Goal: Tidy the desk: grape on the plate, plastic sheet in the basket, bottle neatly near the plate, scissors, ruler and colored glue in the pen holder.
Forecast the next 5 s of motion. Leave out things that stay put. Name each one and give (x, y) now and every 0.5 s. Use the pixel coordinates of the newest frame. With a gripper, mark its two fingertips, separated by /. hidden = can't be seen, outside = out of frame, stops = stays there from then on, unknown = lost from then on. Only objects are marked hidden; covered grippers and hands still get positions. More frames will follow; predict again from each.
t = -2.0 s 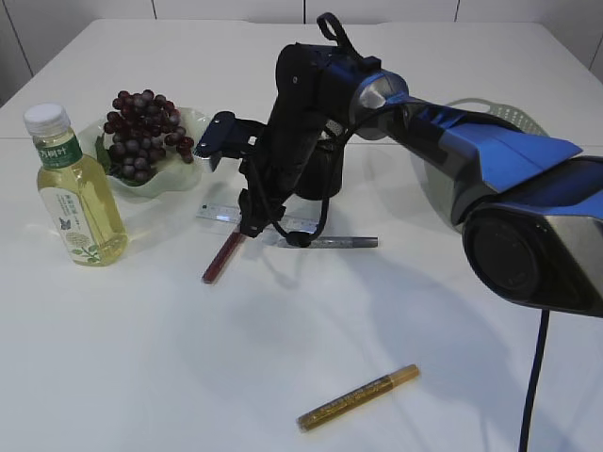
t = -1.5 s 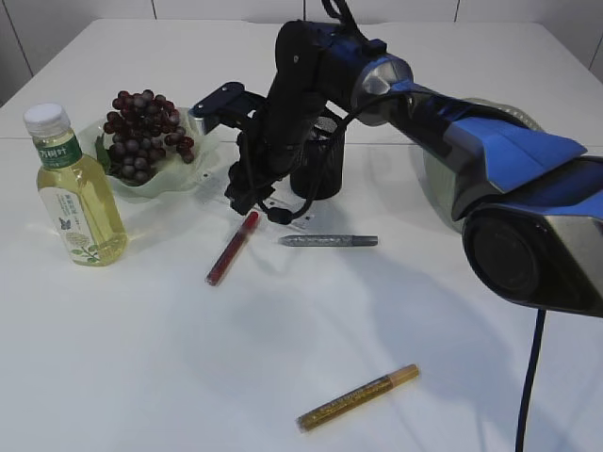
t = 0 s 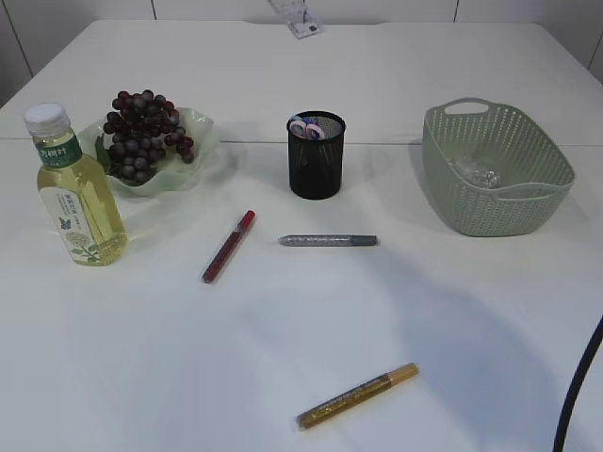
clear plastic ruler: (288, 8) (327, 2) hidden hidden hidden hidden hidden hidden hidden hidden hidden

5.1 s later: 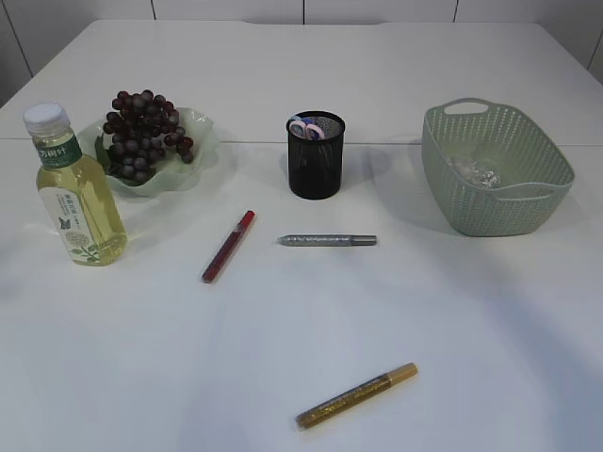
clear plastic ruler: hidden (568, 14) (497, 9) (413, 7) (366, 16) (333, 32) (321, 48) (319, 57) (317, 64) (314, 71) (312, 80)
robot's right gripper: outside outside outside outside outside (315, 7)/(340, 0) (308, 36)/(331, 30) (307, 53)/(329, 47) (307, 56)/(328, 50) (301, 70)/(321, 64) (301, 72)/(321, 66)

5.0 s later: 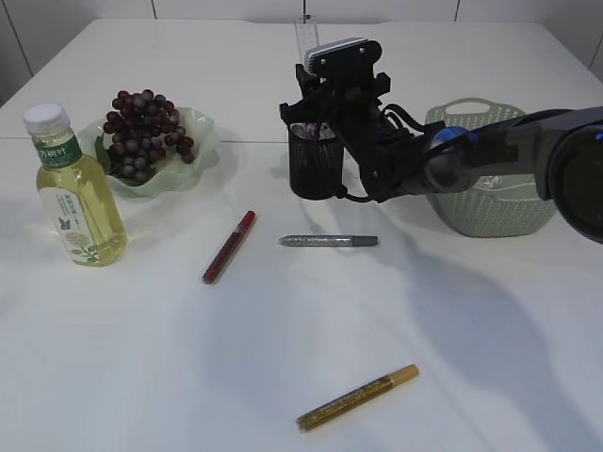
clear plastic ruler: (312, 77) (313, 106) (314, 128) stops
robot's left gripper: outside outside outside outside outside outside (12, 71)/(40, 73) (97, 137)/(124, 141) (166, 182)/(195, 187) (205, 216)/(230, 220) (211, 242)/(235, 246)
robot's right gripper: (301, 72)/(321, 66) (300, 77)/(320, 71) (295, 83)/(321, 75) (296, 42)/(323, 34) outside outside (390, 1)/(429, 4) (406, 134)/(446, 137) (464, 155)/(504, 156) stops

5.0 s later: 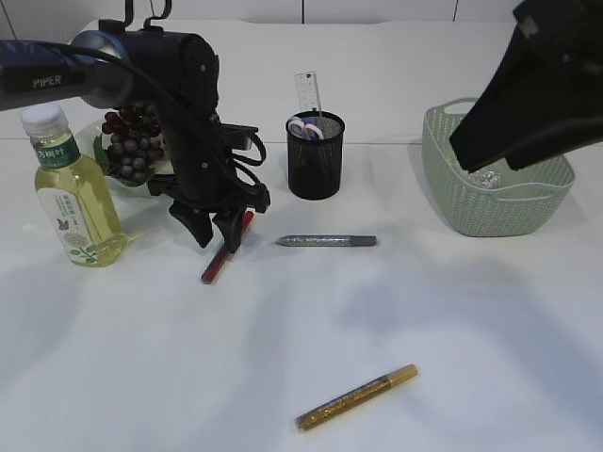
red glitter glue pen: (229, 247) (229, 247) (229, 247) (229, 247) (229, 247) (230, 249) (231, 252) (219, 241) (204, 226) (214, 190) (240, 91)
robot's left gripper: (211, 240)/(235, 245) (219, 237)/(242, 242) (220, 237)/(242, 241) (220, 250)/(242, 255) (223, 251)/(237, 254) (227, 252)/(233, 253) (229, 253)/(235, 254) (217, 244)/(223, 246) (191, 245)/(198, 246) (210, 218)/(217, 219) (242, 90)/(249, 91)
robot's right gripper: (463, 155)/(504, 157) (463, 155)/(504, 157) (463, 155)/(504, 157) (463, 155)/(504, 157) (463, 155)/(504, 157) (461, 154)/(502, 157) (461, 154)/(501, 157) (461, 154)/(501, 157) (461, 154)/(501, 157) (461, 154)/(501, 157) (485, 156)/(529, 158)

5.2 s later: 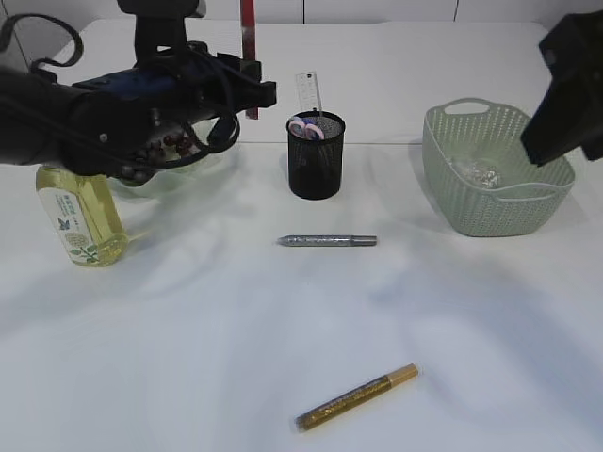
red glitter glue pen: (249, 55) (291, 33) (314, 45) (320, 69) (317, 105) (313, 142) (310, 146) (309, 149) (309, 149) (309, 149) hidden
robot's left gripper: (254, 74)/(261, 75) (293, 39)/(300, 40) (321, 48)/(328, 48) (325, 77)/(332, 78) (326, 78)/(334, 79) (324, 78)/(338, 80) (321, 84)/(337, 86) (302, 48)/(320, 53) (253, 110)/(271, 117) (258, 199)/(277, 212) (307, 244)/(327, 259)
robot's right gripper: (526, 153)/(574, 150) outside outside outside outside outside outside (601, 140)/outside (561, 156)/outside (537, 156)/(585, 152) outside

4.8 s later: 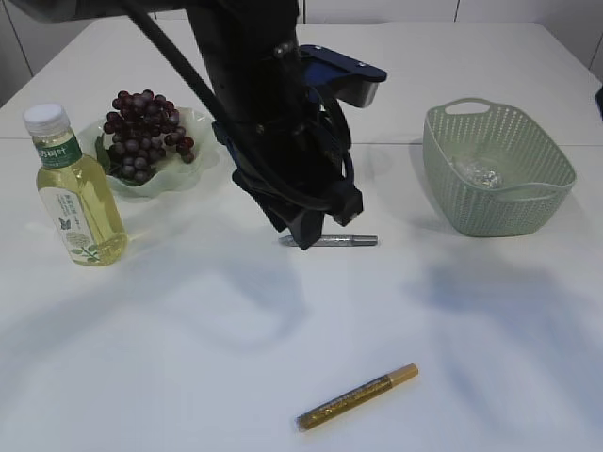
gold glitter glue pen: (357, 397) (357, 397) (357, 397) (357, 397) (357, 397) (357, 397) (357, 397) (357, 397) (357, 397) (355, 396) (350, 382)
robot's left gripper: (286, 224)/(305, 238) (296, 324)/(315, 344) (307, 390)/(323, 414) (353, 366)/(368, 387) (356, 386)/(370, 408) (361, 386)/(375, 406) (365, 382)/(380, 404) (364, 381)/(381, 407) (361, 388)/(377, 413) (361, 390)/(368, 401) (355, 392)/(361, 400)
robot's right gripper: (601, 114)/outside outside outside outside outside stops

